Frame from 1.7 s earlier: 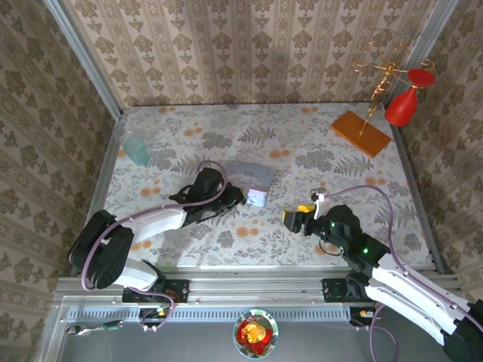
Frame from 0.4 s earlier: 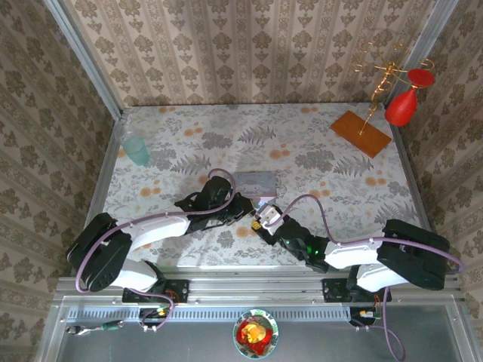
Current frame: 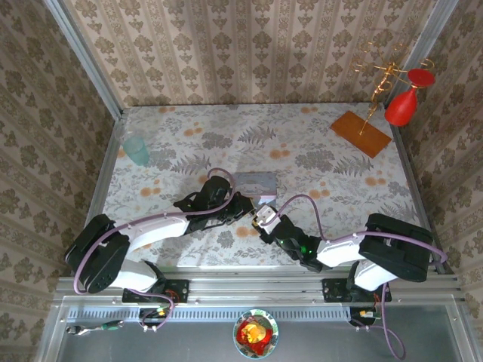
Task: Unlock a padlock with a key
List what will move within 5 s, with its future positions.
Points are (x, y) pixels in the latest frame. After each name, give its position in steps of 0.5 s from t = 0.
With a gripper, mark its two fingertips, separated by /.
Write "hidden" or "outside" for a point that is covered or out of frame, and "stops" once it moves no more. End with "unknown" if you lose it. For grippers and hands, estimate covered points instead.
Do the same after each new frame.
robot's left gripper: (252, 207)/(254, 205) (253, 207)/(254, 205) (251, 208)/(252, 207) (243, 209)/(249, 205) (225, 205)/(235, 199) (210, 186)/(228, 182) (218, 186)/(239, 184) (213, 186)/(233, 183) stops
robot's right gripper: (255, 217)/(262, 209) (253, 215)/(258, 211) (252, 218)/(252, 218) (248, 221)/(249, 221) (247, 219)/(248, 219) (253, 222)/(261, 218) (251, 224)/(263, 216) (252, 206)/(263, 201) (252, 217)/(261, 214) (253, 218)/(255, 216) (255, 216)/(257, 215)

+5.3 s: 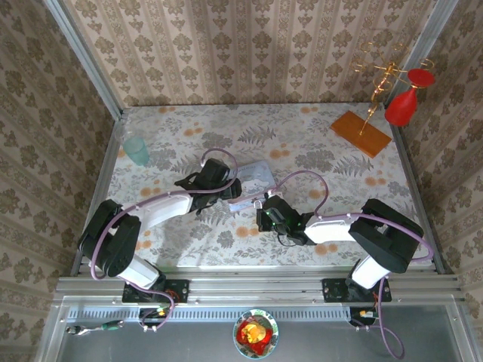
small black padlock with key: (258, 207) (265, 204) (271, 197) (277, 192) (282, 193) (288, 198) (294, 198) stops
robot's left gripper: (216, 190)/(236, 186) (223, 194)/(242, 190) (227, 197)/(245, 192) (226, 197)/(245, 192) (223, 194)/(241, 188) (211, 181)/(231, 176) (188, 183)/(211, 179) (171, 191)/(197, 189) (170, 191)/(195, 189) (150, 184)/(178, 177) (138, 181)/(168, 174)
robot's right gripper: (259, 216)/(261, 215) (264, 211)/(266, 211) (267, 206)/(269, 207) (275, 197)/(276, 198) (279, 202)/(281, 202) (286, 208)/(288, 208) (293, 208)/(295, 208) (297, 203)/(299, 204) (294, 197)/(312, 200) (316, 181)/(344, 181) (326, 193)/(356, 189)

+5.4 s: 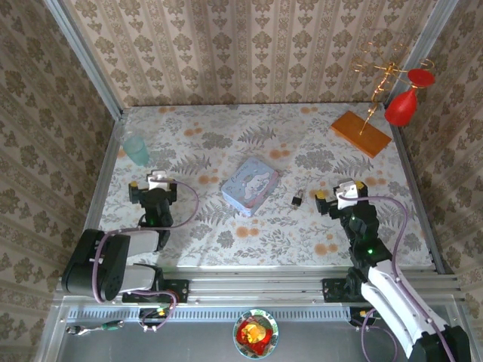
robot's left gripper: (136, 182)/(163, 178) (139, 177)/(166, 174) (142, 171)/(169, 169) stops
robot's right gripper: (322, 190)/(351, 182) (316, 190)/(343, 181) (315, 178)/(341, 170) (320, 165)/(346, 163) stops

